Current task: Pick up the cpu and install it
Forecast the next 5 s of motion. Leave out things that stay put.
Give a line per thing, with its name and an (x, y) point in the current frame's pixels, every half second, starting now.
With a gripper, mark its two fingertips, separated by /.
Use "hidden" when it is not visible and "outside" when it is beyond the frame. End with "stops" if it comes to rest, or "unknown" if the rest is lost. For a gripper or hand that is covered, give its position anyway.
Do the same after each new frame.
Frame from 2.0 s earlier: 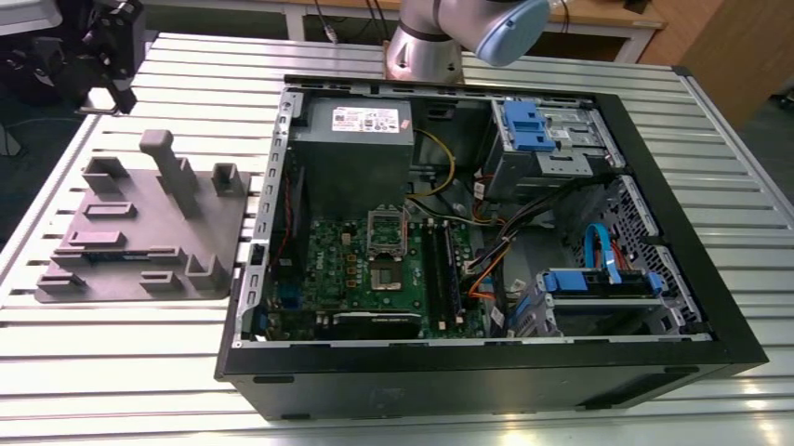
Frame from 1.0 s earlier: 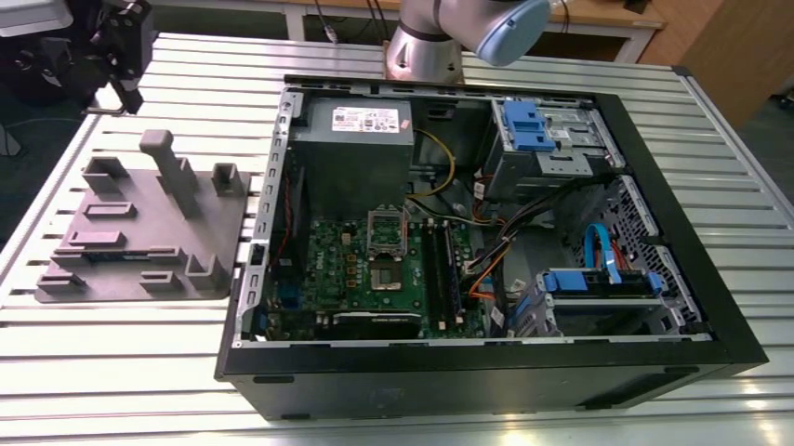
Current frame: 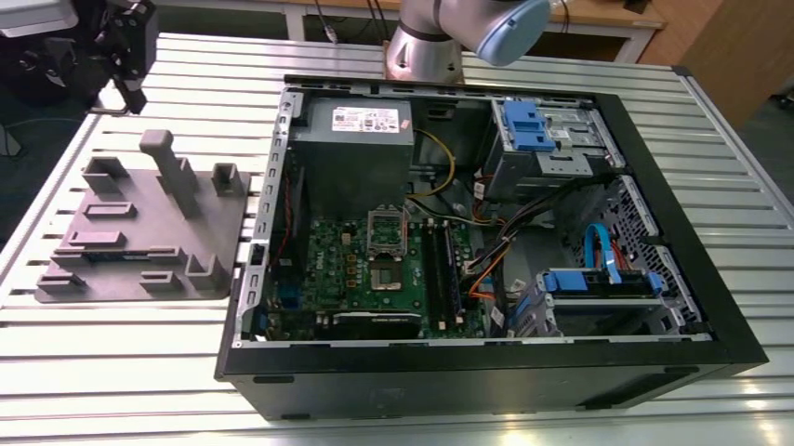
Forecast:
square silver CPU: (110, 100) (116, 101) (120, 102) (123, 102) (127, 102) (131, 102) (135, 102) (138, 102) (147, 102) (160, 103) (173, 104)
gripper: (137, 114)/(96, 112) (142, 114)/(101, 112) (147, 114)/(106, 112) (151, 114)/(110, 112) (155, 115)/(114, 112) (159, 115)/(118, 112) (162, 115)/(122, 112) (166, 115)/(125, 112) (170, 115)/(129, 113) (173, 115)/(132, 113) (179, 115)/(138, 113)

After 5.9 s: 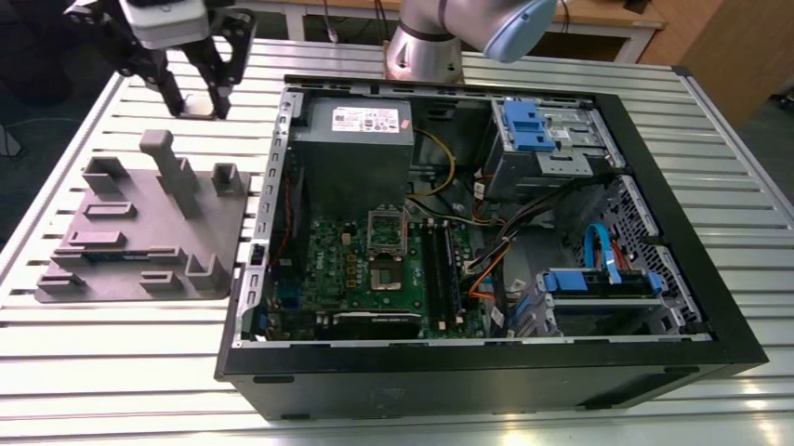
square silver CPU: (196, 105) (222, 109) (247, 112) (272, 114) (296, 117) (319, 119) (342, 121) (365, 123) (384, 124) (396, 127) (399, 135)
gripper: (222, 118)/(182, 116) (247, 121)/(208, 119) (271, 123)/(232, 121) (295, 125)/(257, 123) (318, 127)/(280, 125) (341, 129)/(303, 127) (363, 131)/(326, 129) (385, 133)/(349, 130) (407, 134)/(371, 132) (419, 136)/(383, 134) (419, 145)/(383, 143)

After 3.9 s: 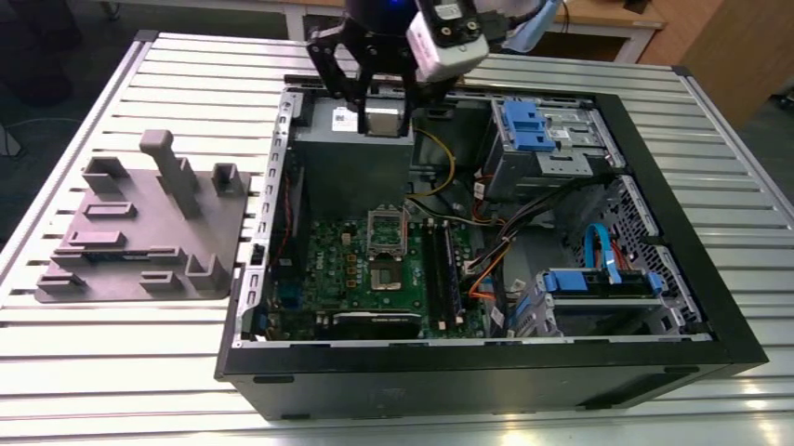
square silver CPU: (382, 124) (394, 127) (399, 133) (401, 144) (409, 150) (416, 152) (416, 152) (416, 153) (416, 157) (419, 168) (423, 181)
gripper: (403, 134)/(367, 132) (418, 136)/(382, 133) (419, 143)/(383, 141) (420, 154)/(384, 152) (428, 161)/(391, 159) (435, 163)/(399, 161) (435, 163)/(399, 161) (435, 163)/(399, 161) (435, 164)/(399, 162) (439, 178)/(403, 176) (443, 190)/(406, 189)

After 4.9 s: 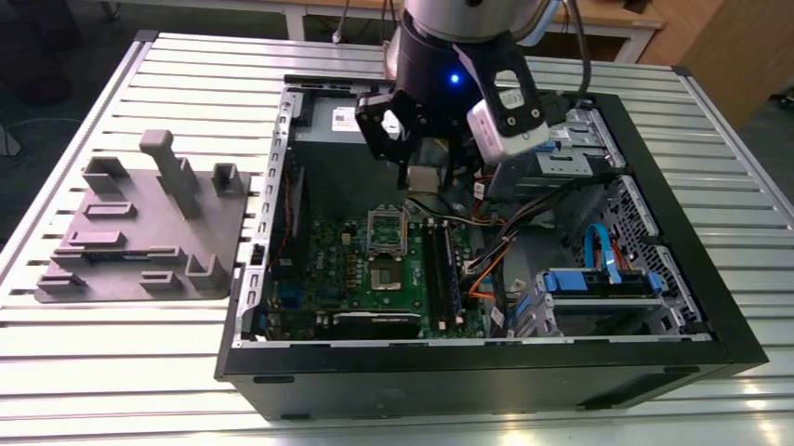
square silver CPU: (423, 180) (422, 186) (421, 193) (416, 201) (410, 209) (409, 219) (407, 224) (406, 229) (405, 234) (403, 238) (401, 243)
gripper: (443, 188)/(406, 186) (442, 196)/(406, 195) (439, 202)/(404, 201) (434, 210)/(399, 210) (429, 216)/(394, 216) (427, 227)/(393, 227) (426, 233)/(393, 233) (425, 237)/(392, 237) (424, 242)/(392, 242) (423, 246)/(391, 246) (420, 251)/(388, 251)

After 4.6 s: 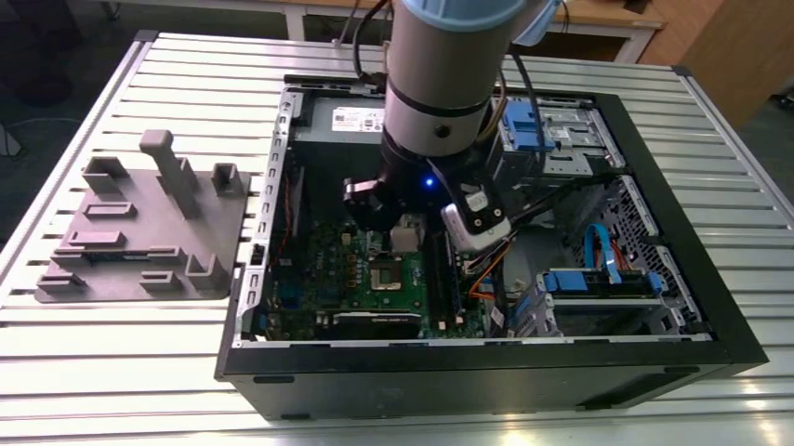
square silver CPU: (403, 239) (400, 243) (397, 248) (394, 252) (391, 256) (389, 261) (389, 268) (388, 270) stops
gripper: (423, 247)/(391, 247) (420, 252)/(388, 252) (419, 256)/(388, 257) (417, 260)/(386, 261) (409, 264)/(378, 264) (408, 268)/(377, 269) (407, 274)/(377, 275) stops

